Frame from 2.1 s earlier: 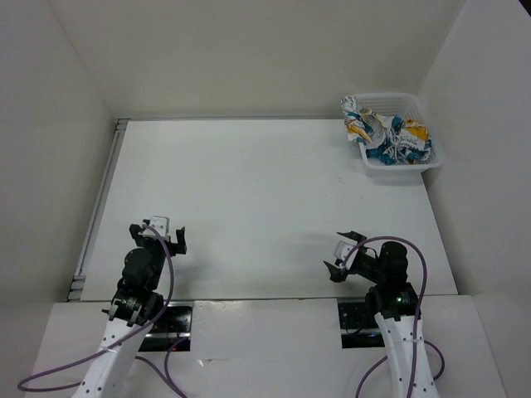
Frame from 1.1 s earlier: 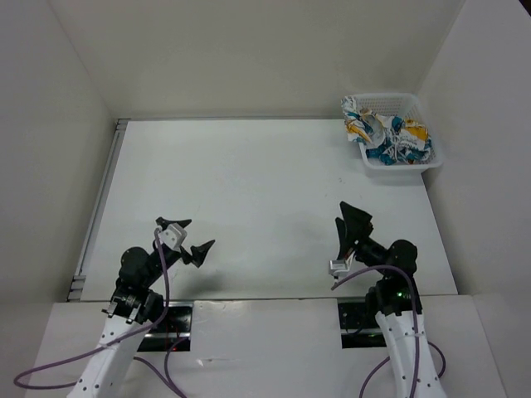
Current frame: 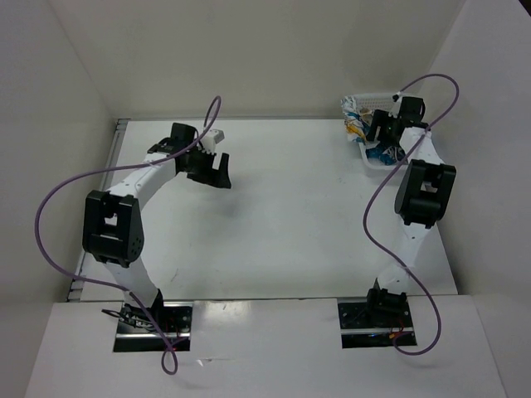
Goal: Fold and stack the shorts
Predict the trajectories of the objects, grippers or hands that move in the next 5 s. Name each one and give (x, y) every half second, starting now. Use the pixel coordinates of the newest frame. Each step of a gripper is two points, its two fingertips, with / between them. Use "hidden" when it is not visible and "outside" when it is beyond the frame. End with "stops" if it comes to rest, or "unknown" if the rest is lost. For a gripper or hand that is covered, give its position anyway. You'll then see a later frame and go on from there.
white, teal and yellow patterned shorts: (388, 135) (379, 132) (336, 109) (297, 175) (295, 179) (294, 178) (288, 169) (272, 141) (245, 146) (250, 182) (261, 196)
robot's left gripper: (210, 180)/(230, 186) (211, 177)/(230, 183) (181, 133)/(206, 142) (161, 161)/(187, 167) (198, 170)/(219, 177) (238, 164)/(256, 173) (247, 168)/(247, 168) (179, 91)/(179, 91) (109, 101)/(109, 101) (148, 89)/(148, 89) (178, 110)/(201, 115)
robot's right gripper: (367, 138)/(386, 143) (386, 113)/(386, 113) (341, 27)/(341, 27) (241, 183)/(253, 156) (322, 205)/(332, 182) (329, 221)/(337, 198) (329, 210)/(329, 210) (333, 108)/(333, 108) (331, 98)/(331, 98) (314, 95)/(314, 95) (302, 132)/(321, 126)

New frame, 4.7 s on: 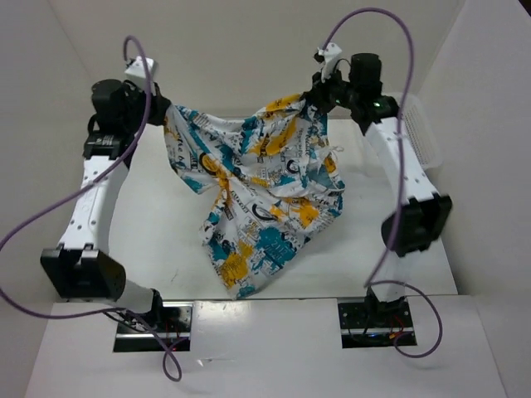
white, teal and yellow patterned shorts: (257, 189) (263, 200) (265, 203) (265, 202) (254, 192) (248, 185) (251, 187) (251, 184) (240, 148) (243, 174) (257, 210)
robot's left gripper: (170, 100)/(170, 100) (190, 124)/(212, 130) (191, 215)/(212, 221) (200, 214)/(208, 216) (197, 177)/(198, 177) (195, 197)/(216, 206) (189, 245)/(208, 256) (204, 243)/(204, 243) (142, 82)/(142, 82) (179, 230)/(179, 230) (181, 243)/(181, 243)
robot's right gripper: (307, 96)/(307, 96) (306, 135)/(325, 126) (321, 184)/(339, 174) (326, 195)/(339, 187) (327, 196)/(327, 196) (314, 199)/(314, 199) (317, 204)/(317, 204) (314, 194)/(314, 194) (303, 80)/(303, 80) (313, 220)/(313, 220) (323, 237)/(323, 237)

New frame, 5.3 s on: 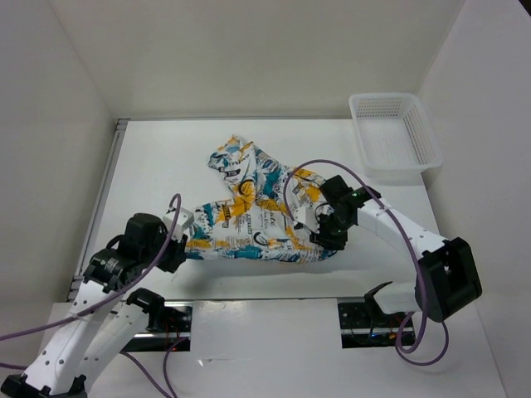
white, teal and yellow patterned shorts: (259, 213) (260, 228) (260, 228) (260, 228) (260, 228) (260, 228) (260, 229) (255, 230) stops
robot's left gripper: (179, 254)/(186, 258) (183, 241)/(199, 250) (191, 206)/(208, 212) (185, 189)/(202, 193) (206, 156)/(225, 161) (225, 162)/(229, 163) (219, 166)/(219, 166) (190, 207)/(194, 208) (187, 146)/(207, 150) (205, 147)/(223, 151) (208, 149)/(224, 152)
robot's right gripper: (328, 252)/(328, 242) (333, 256)/(332, 236) (312, 186)/(326, 173) (318, 182)/(334, 172) (326, 186)/(341, 177) (325, 191)/(338, 181) (320, 193)/(330, 180) (315, 204)/(324, 190) (309, 183)/(320, 170) (319, 182)/(332, 170) (318, 196)/(329, 184)

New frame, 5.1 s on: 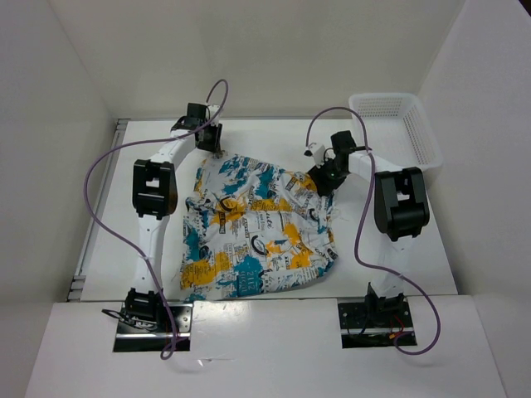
white, teal and yellow patterned shorts: (255, 229) (253, 208) (253, 193) (255, 199) (255, 200) (257, 203) (258, 212) (258, 226) (255, 235) (255, 238) (257, 240)
robot's left gripper: (213, 149)/(220, 150) (211, 100)/(211, 100) (195, 105)/(195, 105) (219, 104)/(219, 104) (252, 104)/(252, 104) (226, 140)/(226, 140) (183, 189)/(183, 189) (180, 220)/(180, 220) (174, 235)/(174, 235) (171, 256)/(176, 258) (189, 208)/(200, 212)
robot's right gripper: (320, 194)/(327, 187) (321, 156)/(321, 156) (317, 165)/(317, 165) (323, 177)/(323, 177) (321, 175)/(321, 175) (321, 177)/(321, 177) (328, 184)/(328, 184) (326, 216)/(326, 216) (332, 239)/(332, 239) (331, 265)/(322, 254) (296, 226)/(296, 221)

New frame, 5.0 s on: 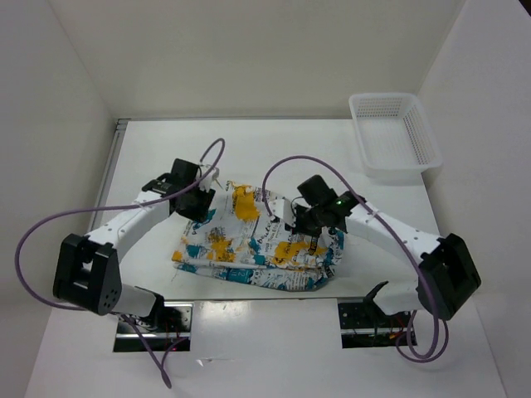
white, teal and yellow patterned shorts: (257, 240) (259, 232) (255, 201) (250, 185) (250, 185) (250, 185) (249, 185) (249, 185) (248, 184) (244, 187) (240, 192)
robot's left gripper: (195, 214)/(206, 218) (202, 219)/(214, 225) (193, 182)/(208, 187) (185, 184)/(202, 190) (165, 209)/(182, 212) (174, 212)/(189, 213) (185, 218)/(185, 218) (184, 206)/(184, 206) (177, 193)/(177, 193) (172, 197)/(172, 197) (170, 220)/(170, 220)
robot's right gripper: (298, 232)/(299, 230) (294, 221)/(294, 221) (277, 166)/(277, 166) (284, 171)/(289, 161) (304, 201)/(307, 190) (310, 199)/(313, 189) (312, 195)/(314, 188) (315, 196)/(315, 193) (312, 179)/(312, 179) (312, 184)/(312, 184) (314, 228)/(312, 218)

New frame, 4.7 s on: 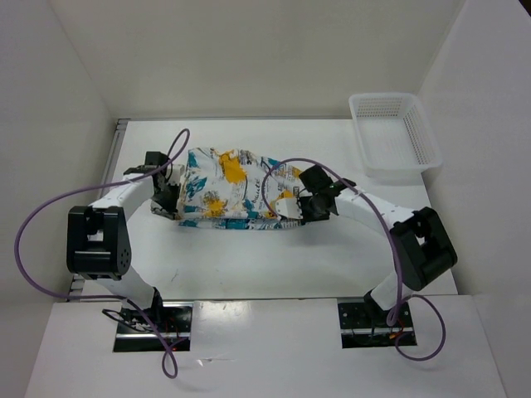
white, teal and yellow patterned shorts: (241, 191) (239, 192) (239, 191) (238, 190) (237, 189) (237, 189) (238, 189) (240, 188) (290, 175) (305, 170) (292, 176)
robot's left gripper: (173, 218)/(173, 218) (165, 221)/(171, 222) (189, 199)/(199, 202) (182, 225)/(185, 226) (186, 196)/(192, 198) (189, 177)/(199, 180) (192, 174)/(201, 176) (192, 171)/(202, 174) (200, 167)/(211, 170) (245, 171)/(255, 176) (249, 174)/(250, 175)
robot's right gripper: (313, 214)/(313, 214) (305, 219)/(304, 204) (289, 186)/(291, 183) (295, 177)/(295, 177) (289, 148)/(302, 142) (302, 181)/(319, 184) (302, 187)/(313, 191) (310, 188)/(310, 188) (354, 153)/(354, 153) (357, 136)/(357, 136) (304, 154)/(304, 154)

